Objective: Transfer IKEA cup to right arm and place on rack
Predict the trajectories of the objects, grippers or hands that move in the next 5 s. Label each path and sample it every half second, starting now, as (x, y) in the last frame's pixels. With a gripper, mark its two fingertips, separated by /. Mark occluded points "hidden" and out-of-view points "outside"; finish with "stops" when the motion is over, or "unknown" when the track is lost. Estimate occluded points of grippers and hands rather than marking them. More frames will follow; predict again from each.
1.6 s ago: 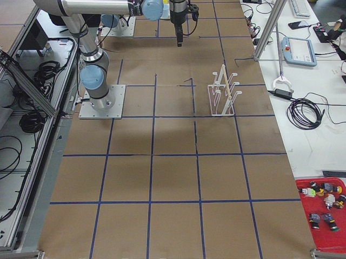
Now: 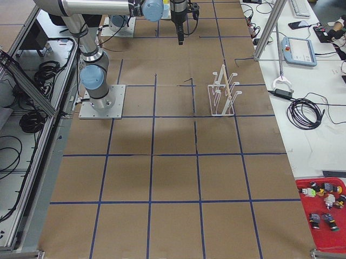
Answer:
robot's left gripper: outside outside (182, 1)/(182, 7) (180, 6)/(181, 12) (180, 7)/(181, 13) (180, 10)/(180, 13) (180, 9)/(180, 9) outside outside outside outside
robot's right gripper: (179, 33)/(181, 44) (185, 28)/(186, 41) (191, 26)/(190, 40) (199, 22)/(195, 37) (198, 19)/(193, 35) (197, 16)/(191, 31) (196, 15)/(190, 30) (196, 14)/(190, 30) (197, 14)/(192, 29) stops

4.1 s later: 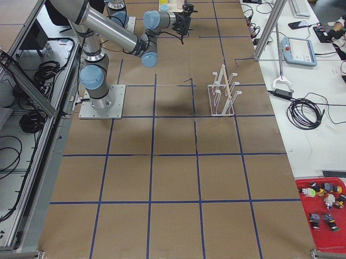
white cup: hidden hidden hidden (203, 8) (201, 12) (200, 16) (199, 19) stops
robot's left gripper: outside outside outside (196, 10)/(196, 10) (194, 16)/(193, 16) (193, 17)/(193, 17) stops
robot's right gripper: (197, 13)/(193, 29) (198, 12)/(193, 28) (198, 12)/(193, 28) (198, 14)/(193, 29) (199, 18)/(194, 33) (199, 19)/(193, 33) (201, 16)/(195, 31) (203, 16)/(197, 30) (206, 16)/(199, 30) stops

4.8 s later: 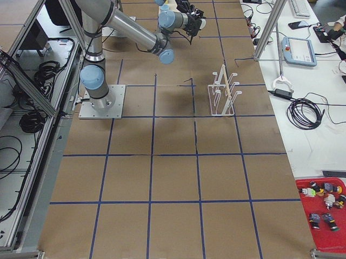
white cup: (200, 21) (200, 21) (200, 20) (202, 21) (210, 27) (219, 32) (226, 39) (233, 49) (239, 59) (244, 67) (241, 69)
robot's left gripper: (193, 19)/(193, 19) (193, 19)/(193, 19) (197, 18)/(191, 18) (199, 12)/(189, 12) (201, 3)/(192, 3) (205, 1)/(200, 3) (205, 2)/(204, 7) outside/(193, 2) outside outside outside
robot's right gripper: (205, 19)/(201, 29) (206, 17)/(201, 28) (206, 17)/(202, 27) (207, 16)/(203, 27) (214, 19)/(209, 29) (224, 24)/(221, 36) (232, 35)/(232, 46) (244, 43)/(246, 52) (250, 55)/(253, 63) (250, 60)/(253, 68) (247, 62)/(250, 70)

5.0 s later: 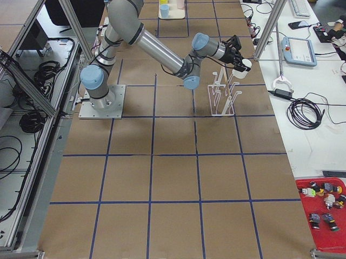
white cup: (242, 69) (238, 70) (235, 72) (233, 77) stops
robot's left gripper: outside outside outside/(166, 0) (165, 3)/(165, 9) (165, 8)/(165, 14) (165, 8)/(165, 14) (166, 11)/(166, 13) (169, 10)/(169, 10) outside outside outside
robot's right gripper: (248, 62)/(250, 70) (245, 62)/(247, 70) (241, 65)/(243, 73) (239, 64)/(241, 74) (239, 63)/(241, 74) (240, 55)/(243, 66) (237, 39)/(239, 52) (229, 29)/(227, 45) (218, 23)/(213, 39) (215, 18)/(209, 35) (215, 18)/(209, 34)

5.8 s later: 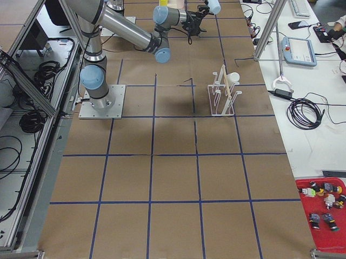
light blue cup: (214, 5) (209, 9) (204, 12) (199, 15) stops
robot's left gripper: (209, 5)/(209, 5) (196, 13)/(196, 13) (194, 14)/(193, 14) stops
robot's right gripper: (214, 16)/(207, 30) (209, 14)/(202, 27) (205, 18)/(197, 31) (203, 17)/(195, 29) (203, 14)/(195, 26) (203, 14)/(195, 26) (204, 13)/(196, 25) (205, 12)/(197, 24) (207, 12)/(199, 24) stops

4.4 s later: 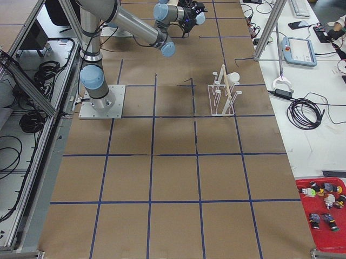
light blue cup: (198, 16) (199, 16) (199, 17) (199, 16) (200, 16) (201, 16) (208, 22) (216, 31) (226, 43) (237, 58) (246, 75)
robot's left gripper: (193, 14)/(193, 14) (193, 14)/(193, 14) (193, 14)/(193, 14) (195, 14)/(193, 14) (198, 12)/(190, 11) (201, 2)/(191, 1) outside outside outside/(216, 4) outside outside
robot's right gripper: (207, 12)/(199, 24) (208, 14)/(200, 25) (207, 15)/(202, 23) (207, 15)/(202, 22) (207, 14)/(202, 22) (208, 14)/(203, 21) (215, 19)/(210, 27) (224, 26)/(221, 36) (232, 37)/(233, 47) (246, 53)/(249, 61) (255, 70)/(258, 78)

